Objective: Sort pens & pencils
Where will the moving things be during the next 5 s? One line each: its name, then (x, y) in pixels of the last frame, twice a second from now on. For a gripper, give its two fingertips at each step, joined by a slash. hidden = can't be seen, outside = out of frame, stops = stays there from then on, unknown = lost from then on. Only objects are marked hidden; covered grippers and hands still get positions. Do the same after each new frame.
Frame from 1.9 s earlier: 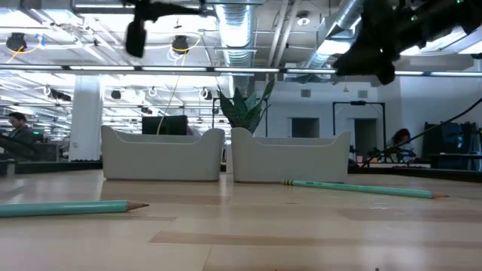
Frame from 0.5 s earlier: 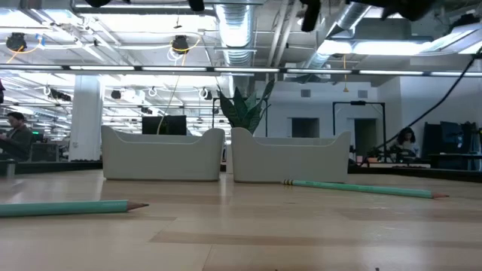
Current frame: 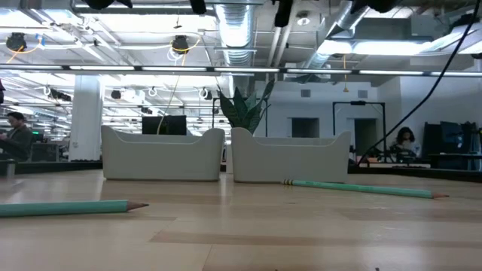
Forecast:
dark pen: hidden hidden hidden hidden hidden hidden hidden hidden hidden (230, 17) (260, 77)
robot's right gripper: outside outside outside outside outside outside outside outside outside (230, 26)/(232, 32) (279, 103)/(280, 105)

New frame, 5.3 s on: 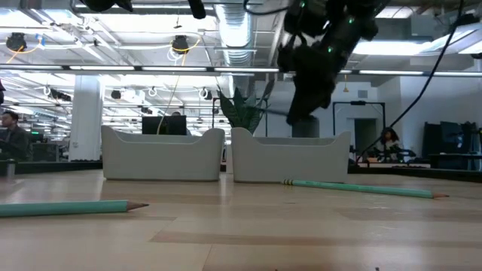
robot's left gripper: outside outside outside outside outside (230, 18)/(231, 12) (208, 55)/(213, 46) (189, 100)/(198, 95) (165, 131)/(176, 130) (163, 133)/(173, 131) (161, 134)/(173, 132)
robot's right gripper: (287, 123)/(288, 125) (292, 164)/(293, 164) (294, 165)/(295, 165) (291, 153)/(293, 155) (272, 46)/(277, 54) (307, 29)/(312, 36) (314, 56)/(321, 61) (298, 71)/(303, 77) (301, 73)/(306, 79) stops

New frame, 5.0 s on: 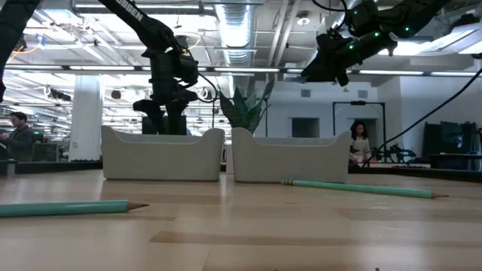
dark pen: hidden hidden hidden hidden hidden hidden hidden hidden (160, 110) (175, 64) (210, 20)
robot's left gripper: (161, 134)/(173, 132) (159, 152)/(170, 151) (164, 153)/(172, 153) (159, 169)/(168, 170) (154, 177)/(162, 179) (162, 175)/(165, 175) (161, 174)/(163, 175) (160, 165)/(162, 165) (170, 127)/(172, 127) (182, 60)/(184, 58) outside
robot's right gripper: (301, 73)/(306, 79) (301, 74)/(306, 80) (301, 75)/(307, 81) (301, 75)/(306, 81) (301, 75)/(306, 81) (301, 75)/(306, 81) (301, 75)/(306, 81) (301, 75)/(306, 81) (301, 75)/(306, 81) (288, 50)/(289, 60) outside/(269, 13)

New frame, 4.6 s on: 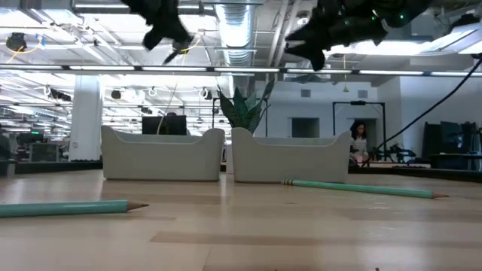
dark pen: (180, 49) (217, 13) (239, 6) (255, 5) (261, 3) hidden hidden hidden hidden hidden hidden
robot's left gripper: (190, 41)/(191, 39) outside outside outside outside outside outside outside outside stops
robot's right gripper: (285, 38)/(284, 50) outside/(267, 9) outside/(263, 7) outside/(263, 4) outside/(263, 2) outside/(263, 0) outside outside outside outside outside

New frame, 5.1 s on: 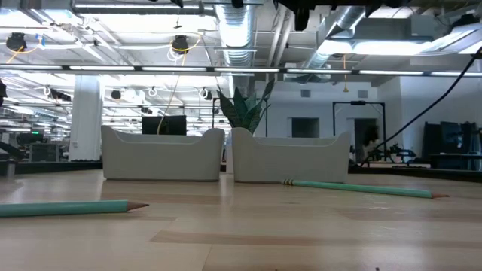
dark pen: hidden hidden (272, 59) (271, 110) hidden hidden (270, 135) (265, 129) (260, 123) (274, 137) hidden
robot's left gripper: outside outside outside outside outside (213, 0)/outside (209, 8)/outside (208, 10)/(209, 1) (204, 16)/(206, 7) stops
robot's right gripper: outside (264, 10)/(264, 14) (267, 66)/(267, 70) (282, 136)/(282, 139) (294, 165)/(295, 168) (292, 161)/(293, 165) (258, 85)/(259, 90) (265, 60)/(267, 64) (257, 104)/(259, 108) (269, 127)/(271, 129) (299, 146)/(300, 148)

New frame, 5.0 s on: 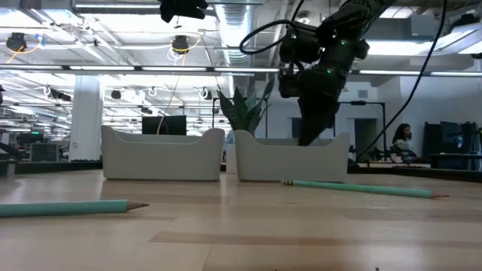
robot's left gripper: (204, 17)/(206, 8) (204, 17)/(206, 8) (203, 18)/(205, 9) (204, 14)/(205, 5) (203, 2)/outside outside outside outside outside outside outside
robot's right gripper: (299, 146)/(300, 148) (280, 113)/(281, 116) (312, 48)/(313, 56) (355, 38)/(356, 56) (401, 21)/(399, 41) (397, 31)/(399, 48) (391, 94)/(399, 99) (376, 144)/(379, 141) (361, 154)/(368, 154) (364, 172)/(371, 171) (374, 205)/(379, 200)

